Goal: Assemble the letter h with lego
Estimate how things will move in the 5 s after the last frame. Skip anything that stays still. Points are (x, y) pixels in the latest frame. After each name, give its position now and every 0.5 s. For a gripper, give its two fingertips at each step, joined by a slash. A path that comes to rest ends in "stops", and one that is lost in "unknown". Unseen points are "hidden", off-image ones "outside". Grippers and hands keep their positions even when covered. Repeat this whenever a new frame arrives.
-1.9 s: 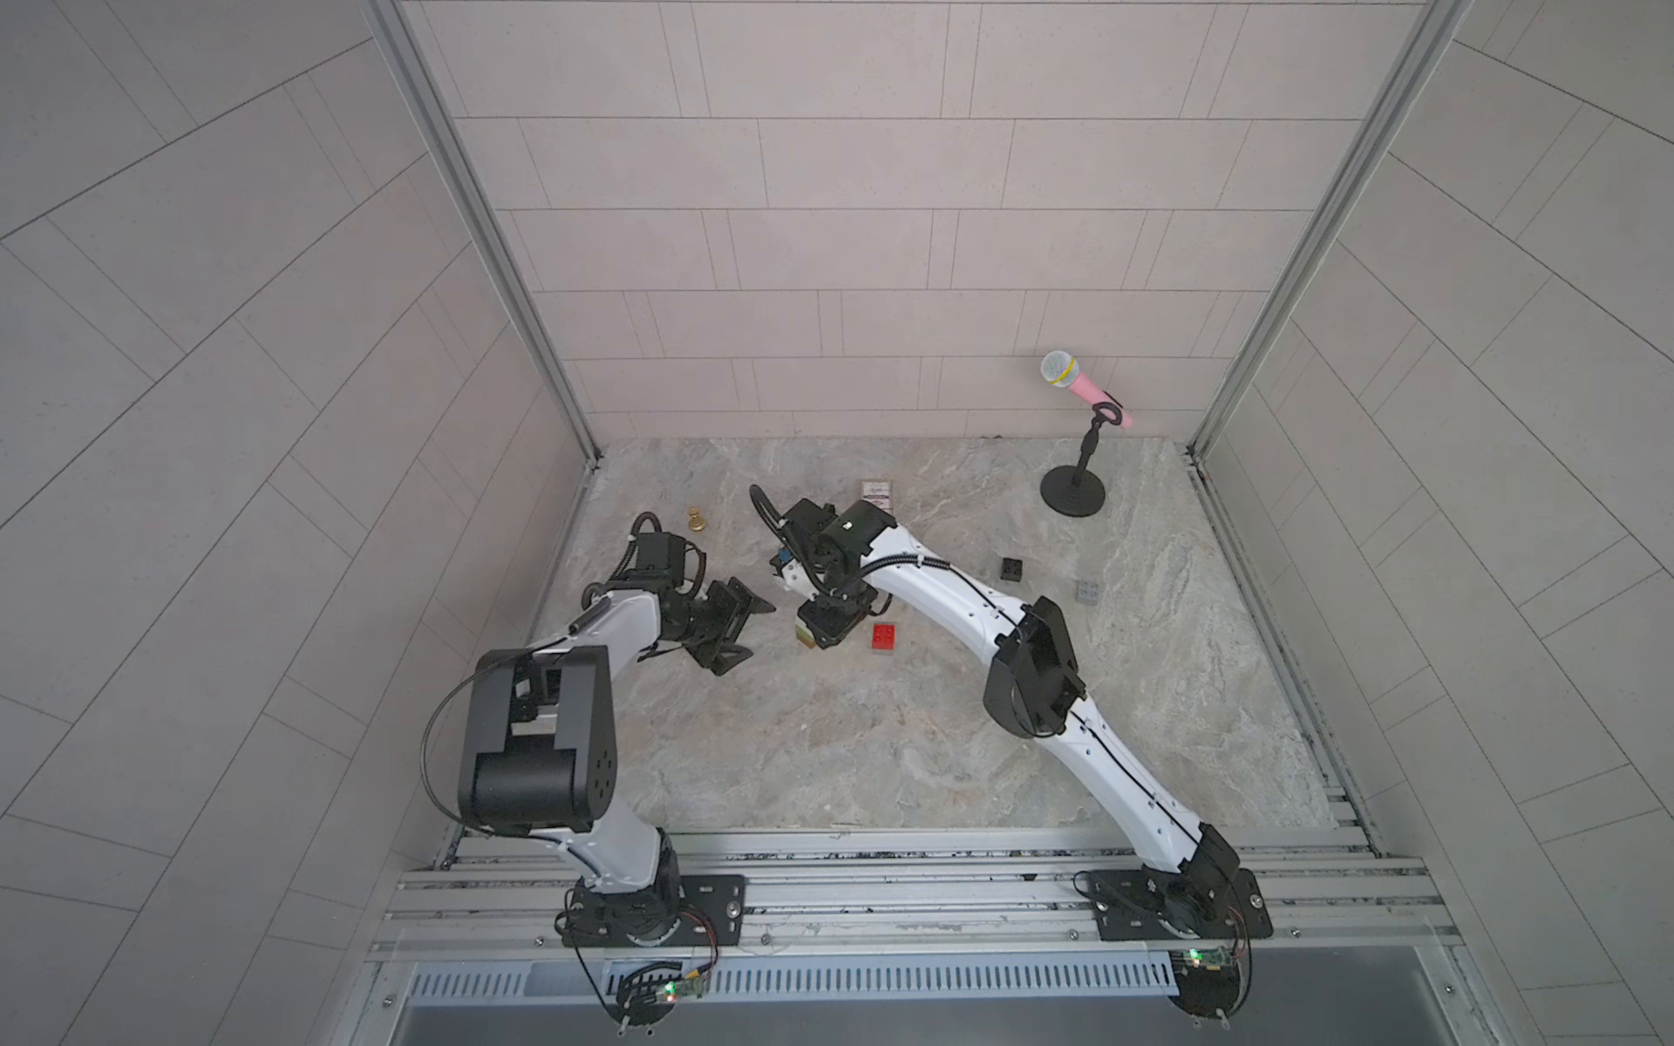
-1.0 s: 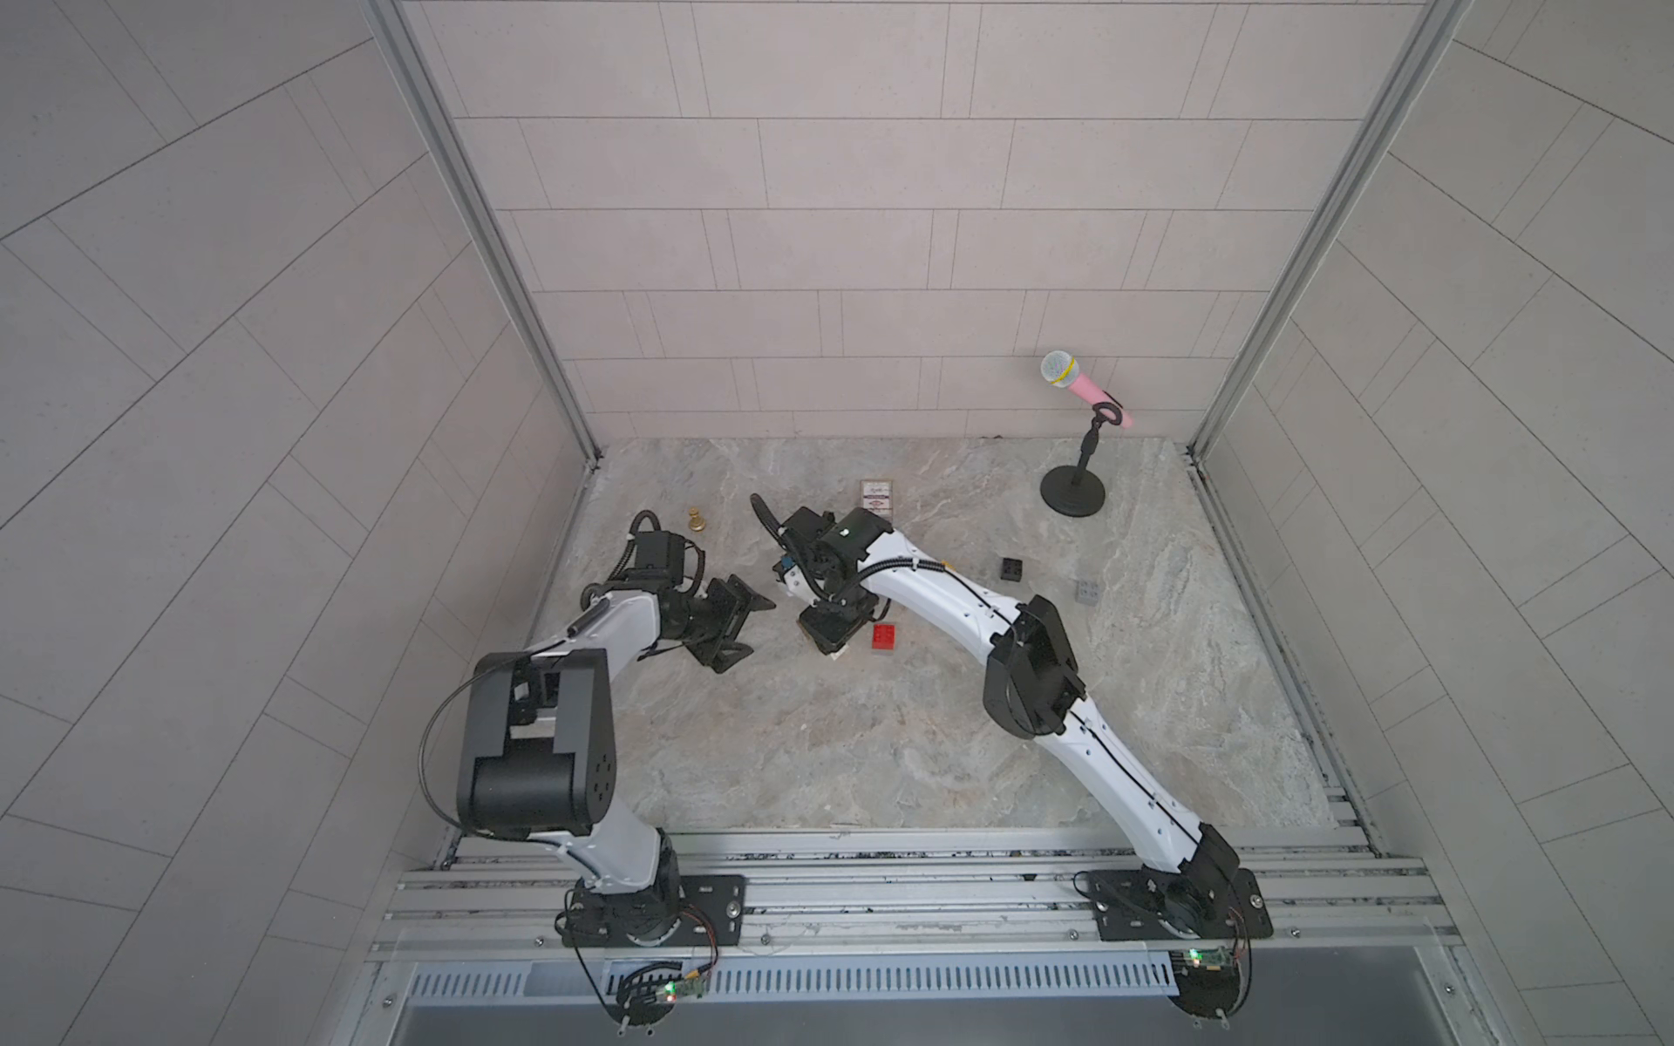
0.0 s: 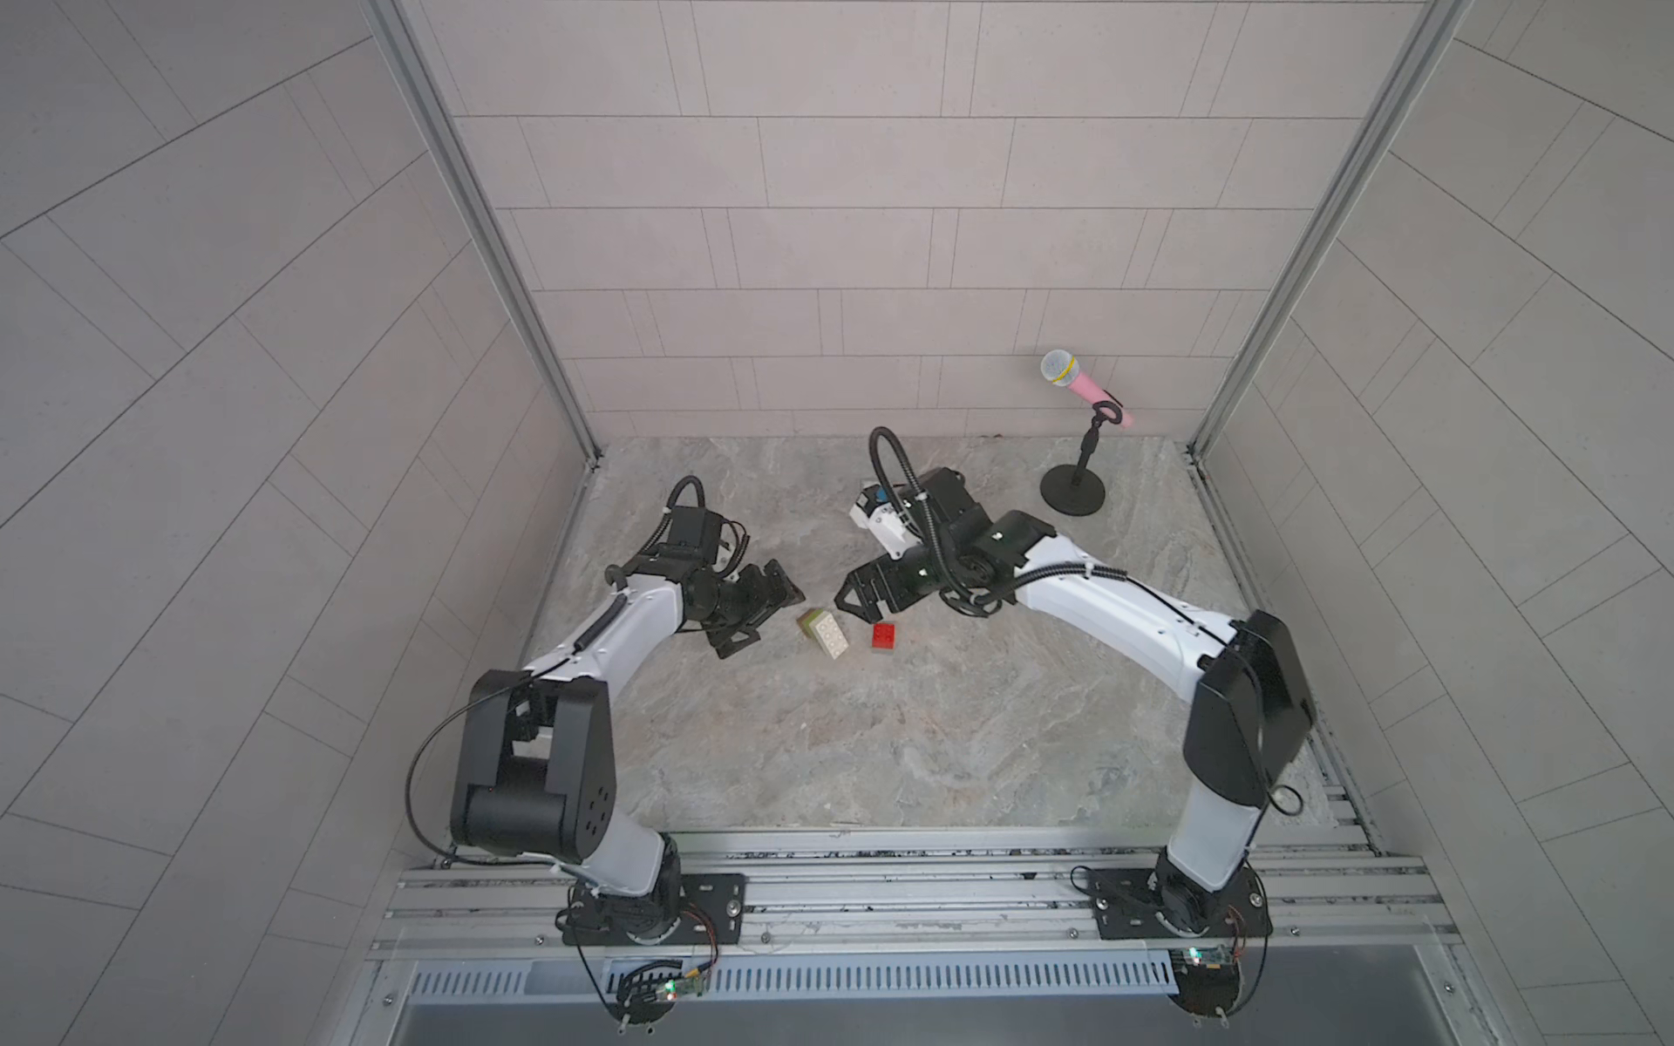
white lego brick with green and brown bricks attached: (824, 630) (824, 630) (824, 630) (824, 630) (826, 628) (829, 619) (831, 612) (836, 612) (844, 617) (852, 623) (858, 628)
left gripper: (758, 638)/(803, 596) (808, 633)/(834, 620) (806, 633)/(832, 620) (808, 630)/(834, 620) (813, 632)/(837, 622) (813, 624)/(837, 614) (815, 622)/(837, 604) (821, 627)/(840, 602) (831, 634)/(846, 607) (840, 642)/(852, 612) (847, 648)/(858, 617)
right gripper: (837, 601)/(876, 622) (897, 669)/(942, 703) (887, 659)/(931, 696) (882, 659)/(929, 696) (879, 659)/(926, 696) (877, 659)/(924, 696) (883, 656)/(927, 692) (892, 650)/(931, 686) (901, 644)/(937, 677) (911, 638)/(942, 668) (910, 634)/(939, 662)

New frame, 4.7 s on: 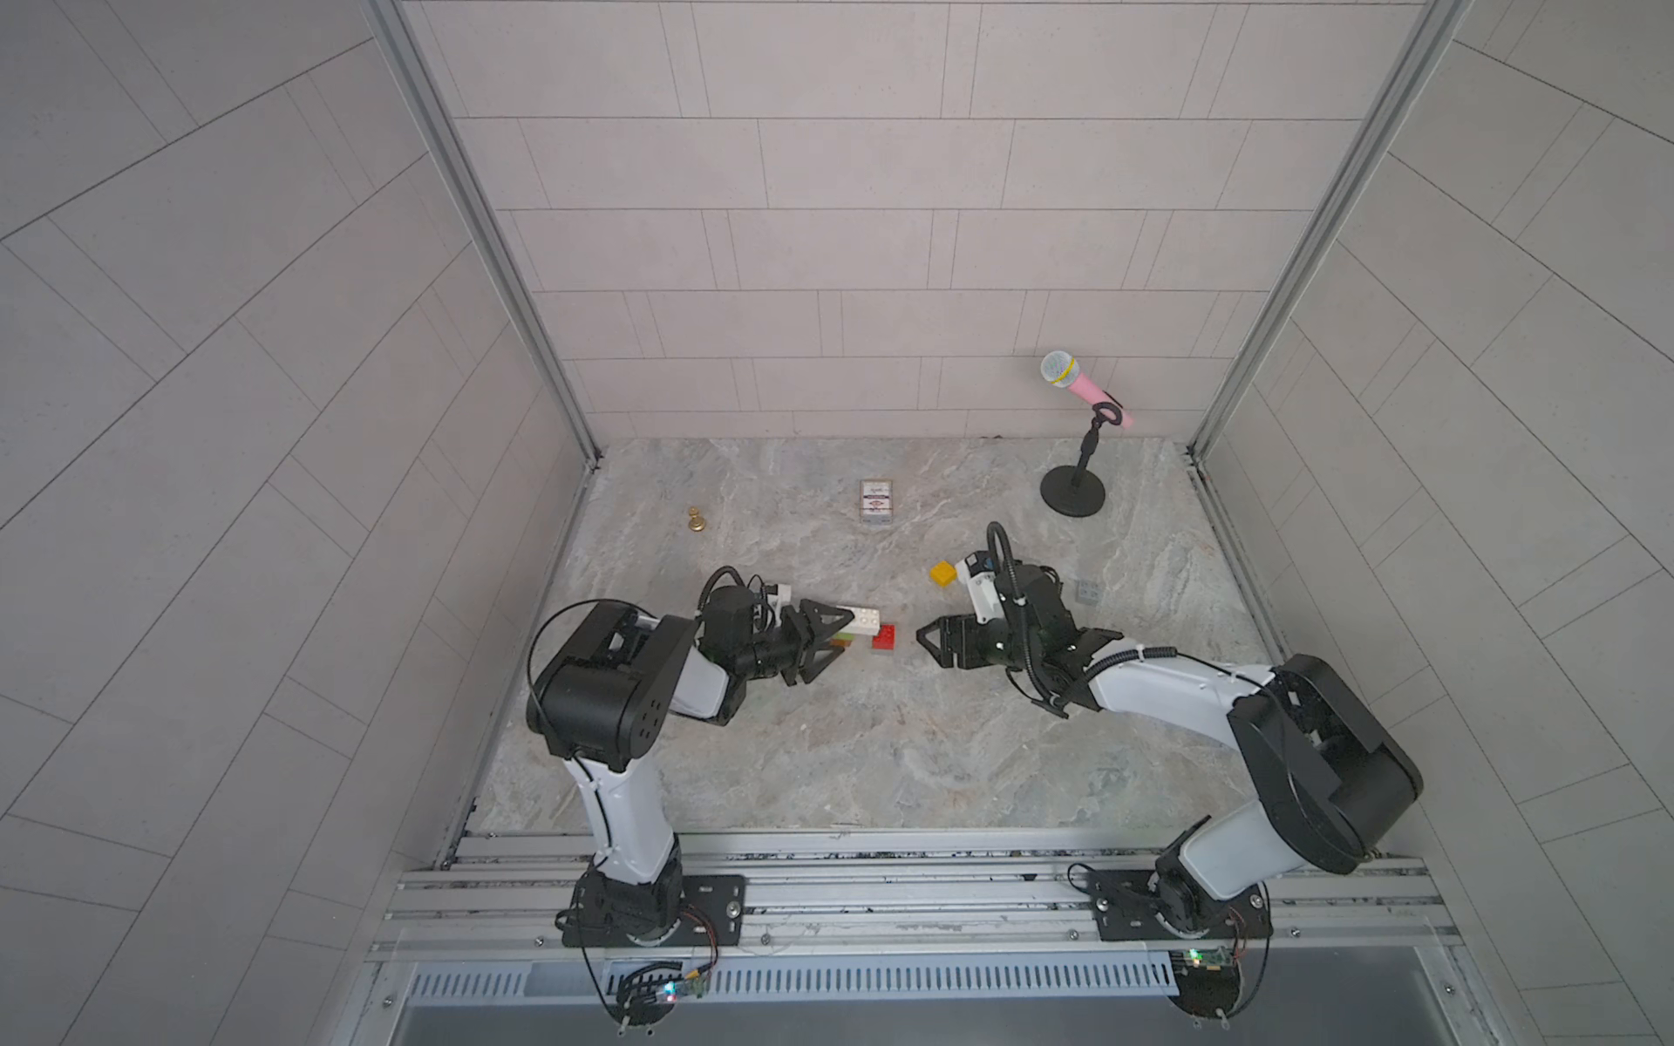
right gripper: (916, 635)/(944, 664) (905, 633)/(934, 661) (894, 631)/(923, 657) (874, 645)/(904, 667) (881, 626)/(909, 643) stops

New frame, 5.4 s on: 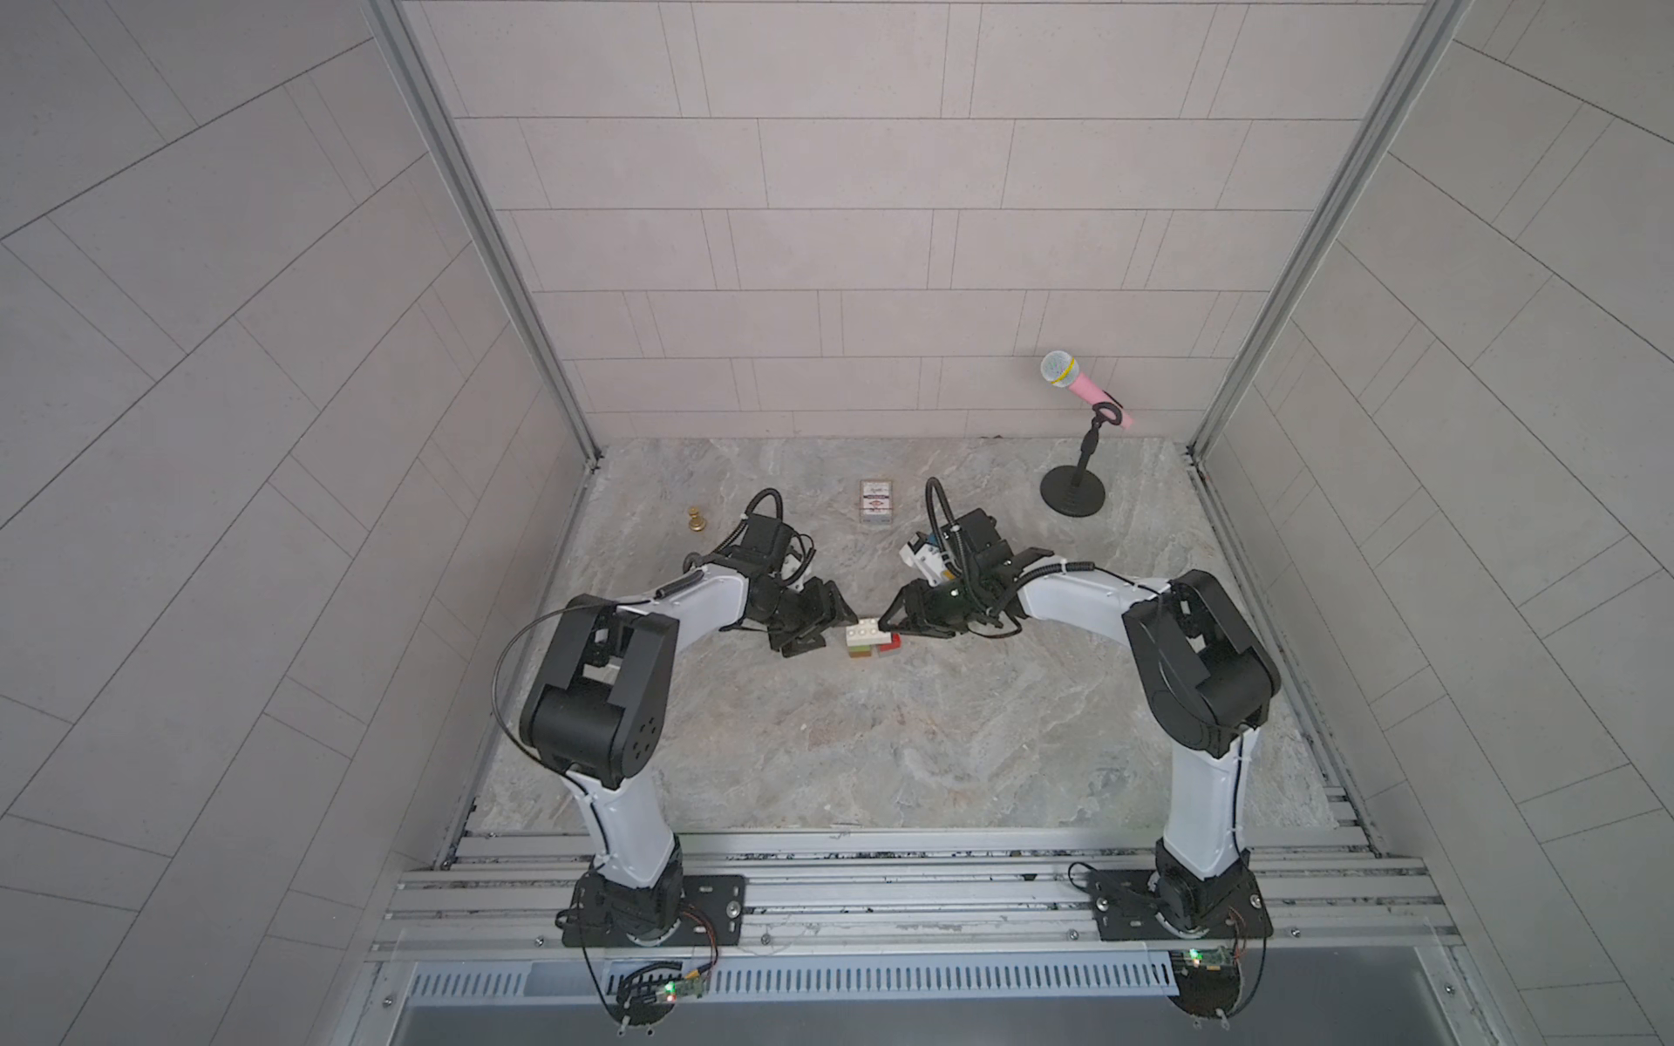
left gripper: (827, 643)/(858, 622) (822, 654)/(851, 633) (824, 654)/(853, 633) (824, 654)/(856, 633) (829, 632)/(857, 613) (835, 591)/(850, 576) (772, 631)/(783, 620) stops
right gripper: (879, 622)/(902, 633) (874, 628)/(898, 638) (874, 629)/(901, 641) (879, 628)/(915, 648) (929, 599)/(957, 629) (991, 577)/(1000, 611) (915, 564)/(934, 591) (913, 560)/(932, 586) (921, 560)/(936, 586) (926, 559)/(937, 582) (913, 566)/(921, 589)

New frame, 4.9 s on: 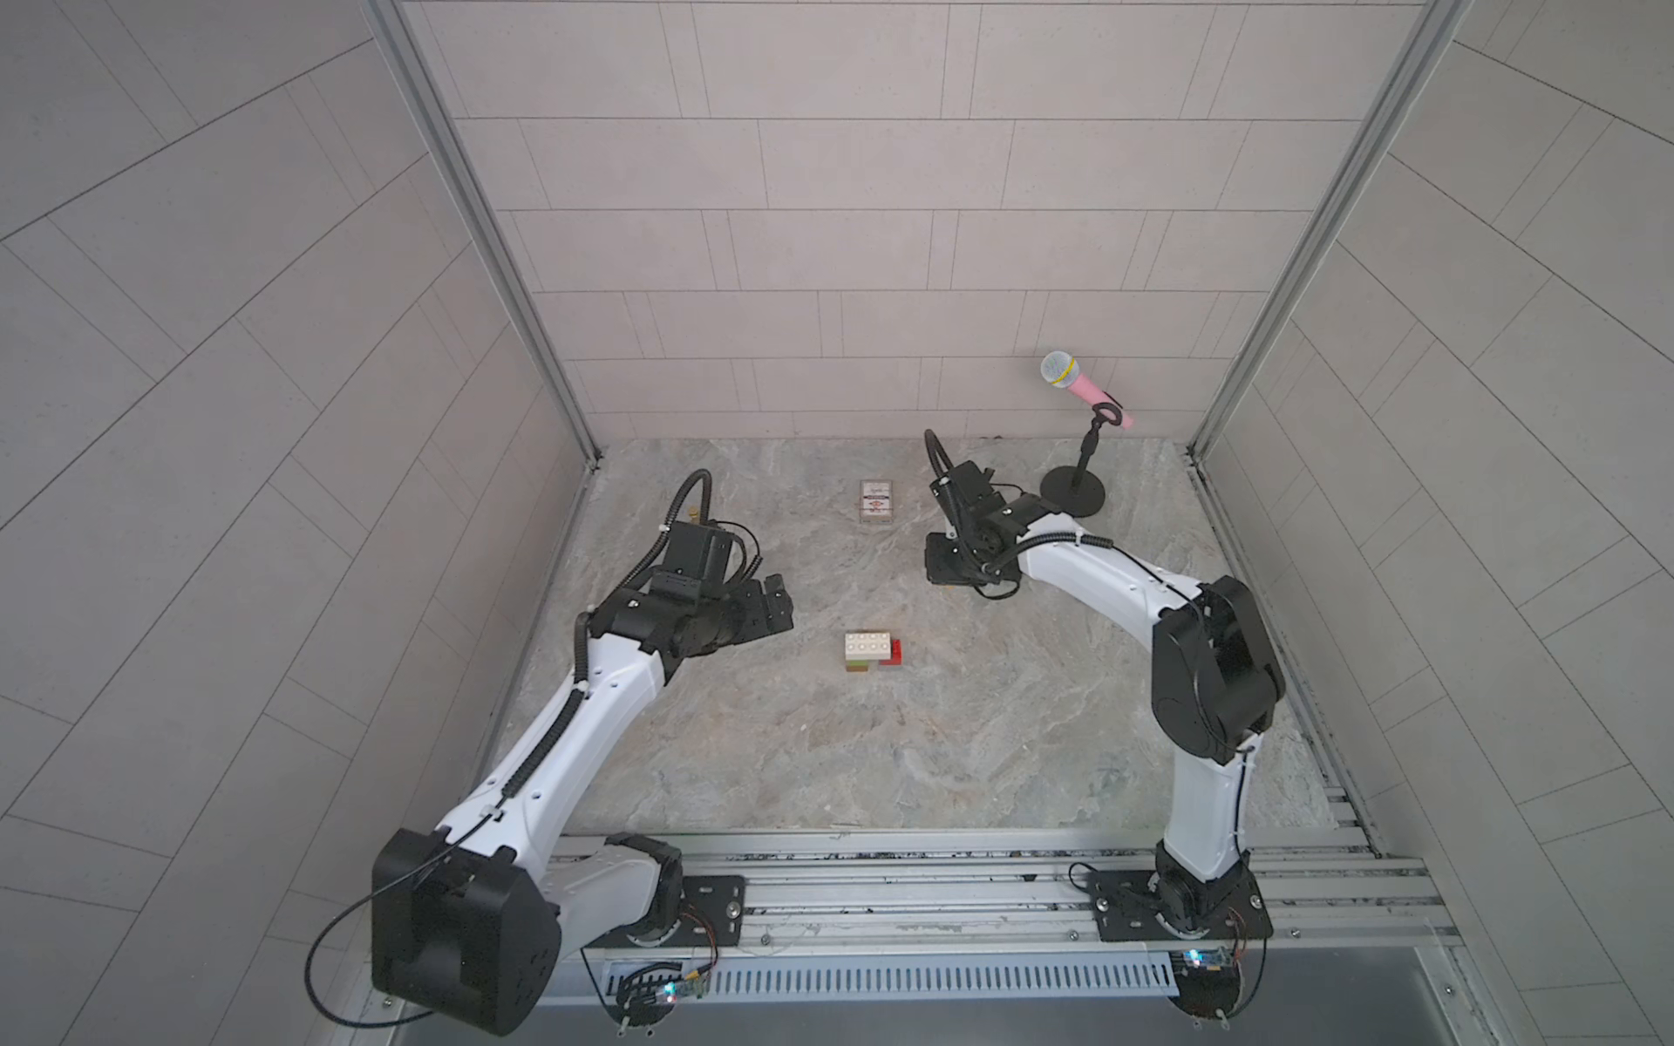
right gripper: (926, 557)/(934, 581) (860, 602)/(868, 622) (829, 620)/(838, 638) stops

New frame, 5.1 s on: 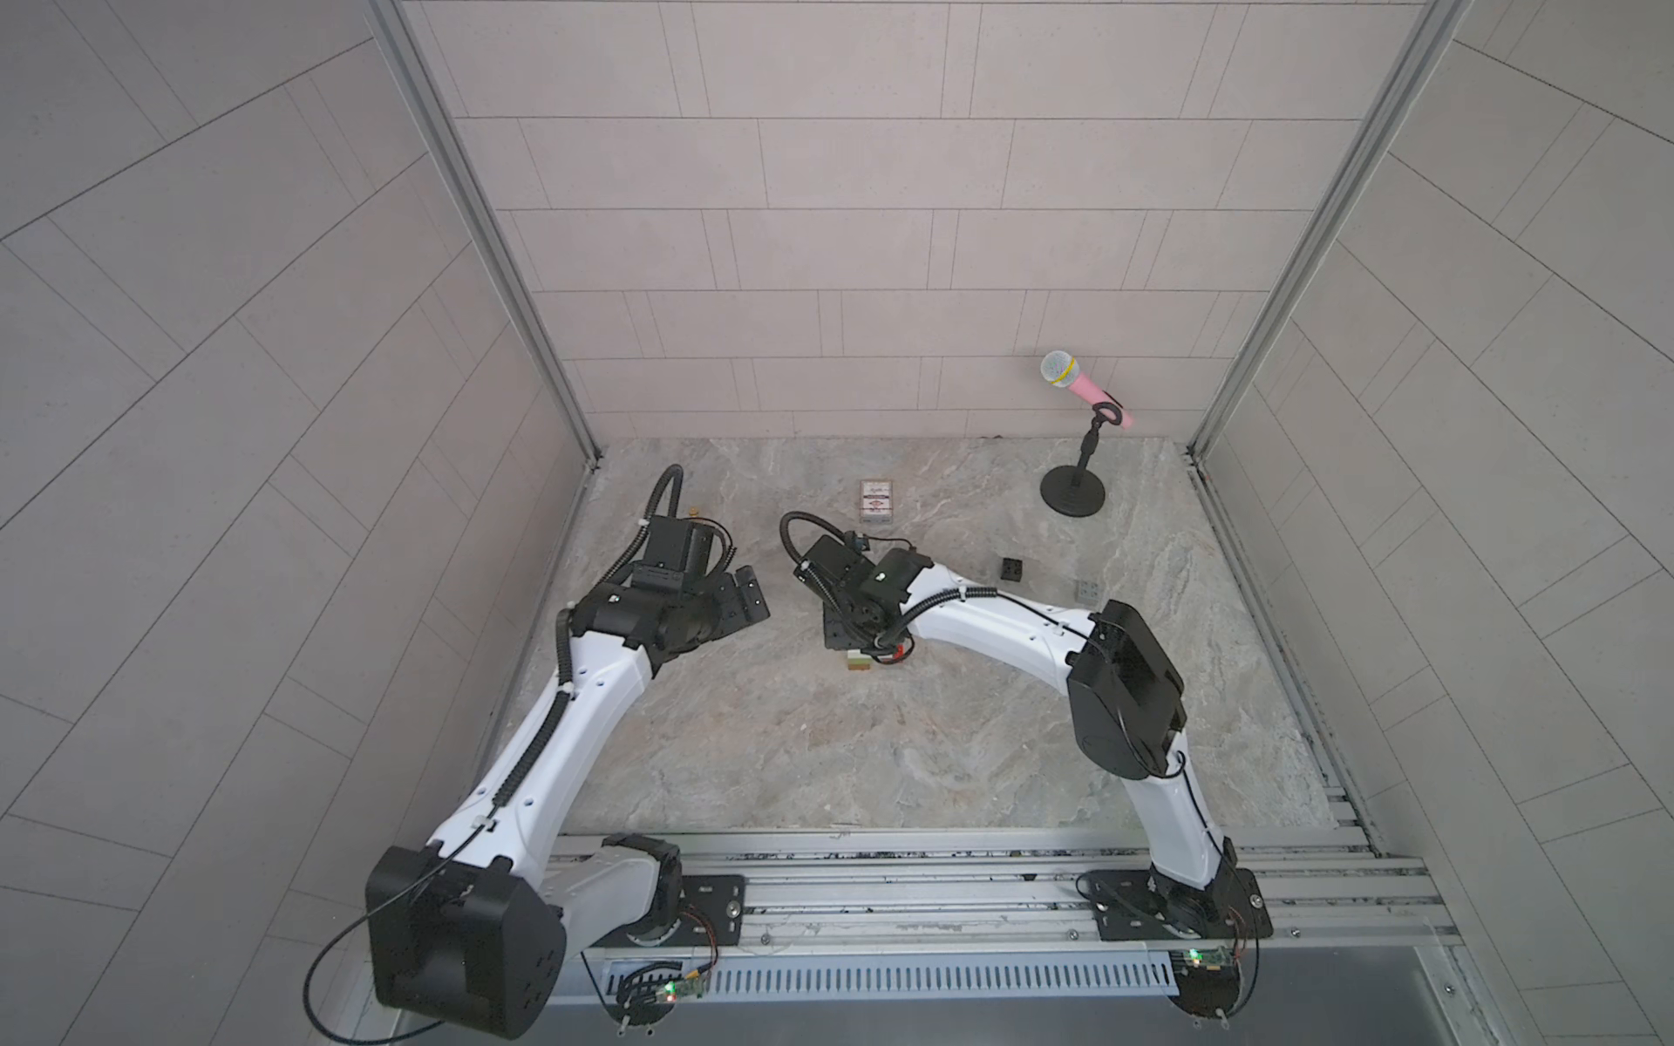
left gripper: (758, 622)/(772, 615) (758, 622)/(772, 615) (758, 622)/(772, 615) (761, 622)/(774, 615) (769, 622)/(777, 612) (848, 627)/(855, 619) (872, 633)/(880, 625) stops
right gripper: (827, 630)/(840, 649) (829, 630)/(842, 649) (827, 630)/(840, 649) (819, 625)/(829, 643) (858, 601)/(866, 622) (961, 621)/(974, 649) (957, 613)/(973, 647) (960, 612)/(979, 646) (965, 609)/(983, 643) stops

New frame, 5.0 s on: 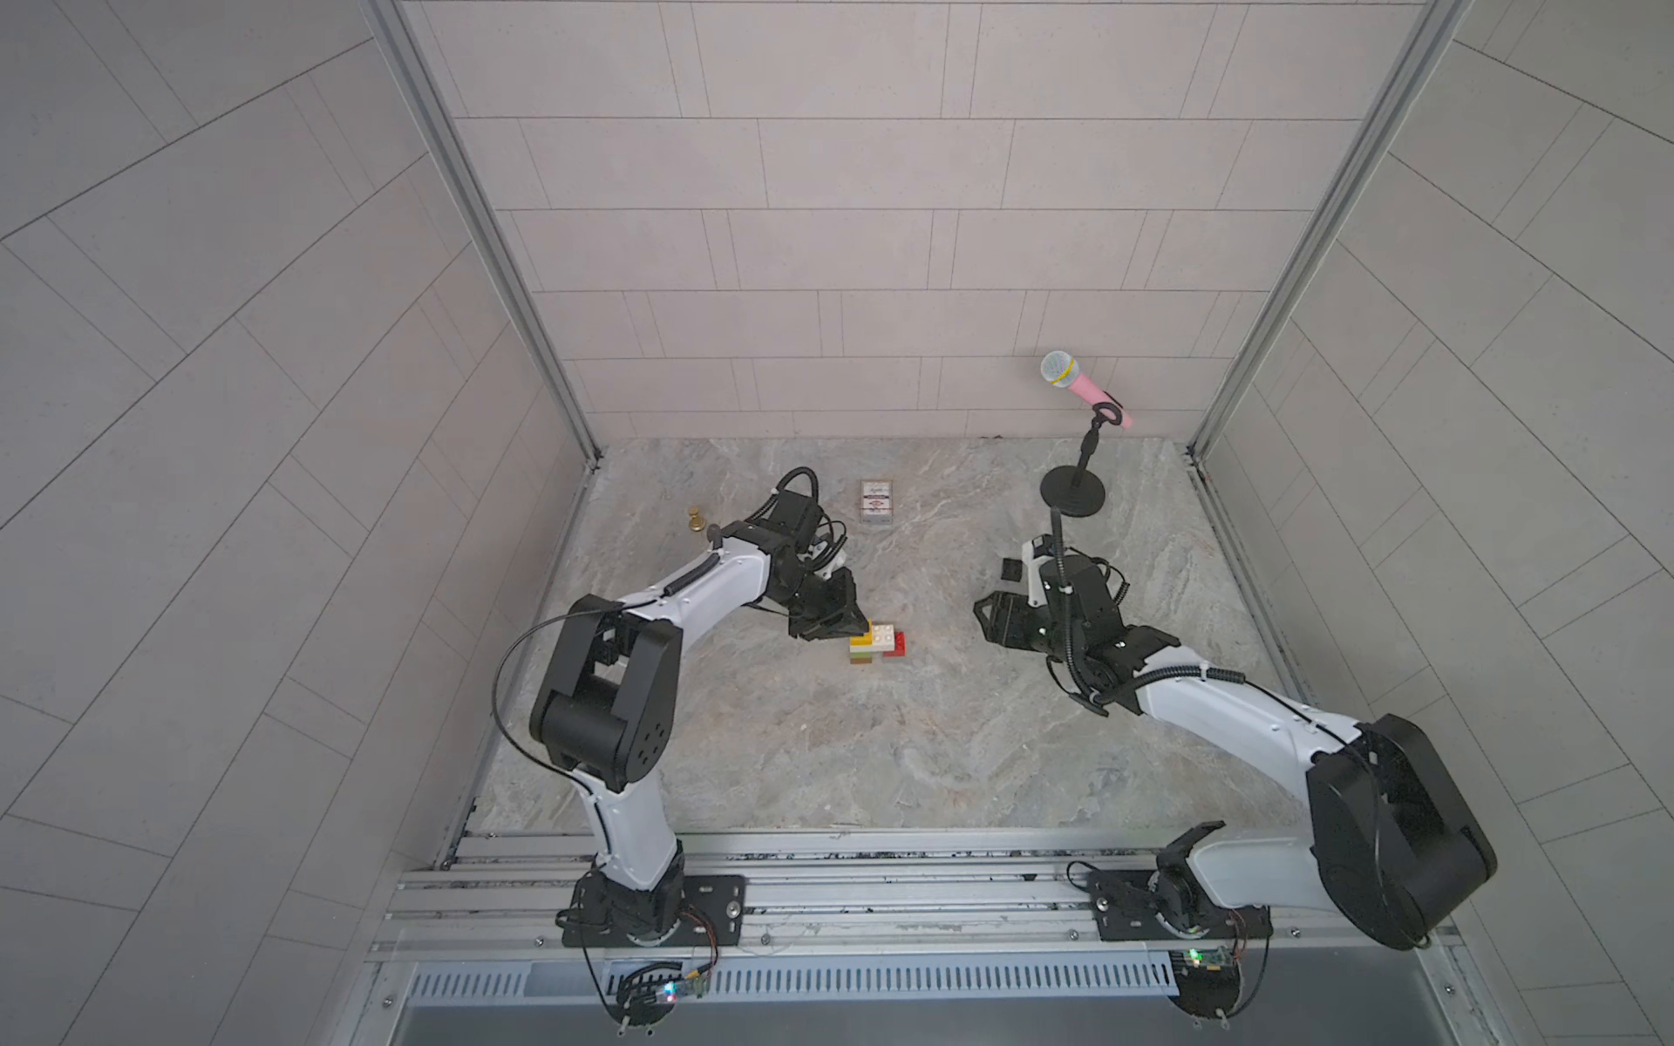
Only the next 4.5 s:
left gripper: (861, 635)/(871, 628) (842, 609)/(887, 586) (792, 620)/(808, 612) (793, 619)/(809, 611) (777, 611)/(793, 602) (753, 600)/(770, 590) stops
right gripper: (973, 604)/(989, 641) (994, 560)/(1004, 581) (983, 562)/(1010, 581) (986, 562)/(1003, 581) (951, 586)/(963, 603) (867, 614)/(877, 631) (828, 620)/(838, 638) (824, 618)/(835, 636) stops

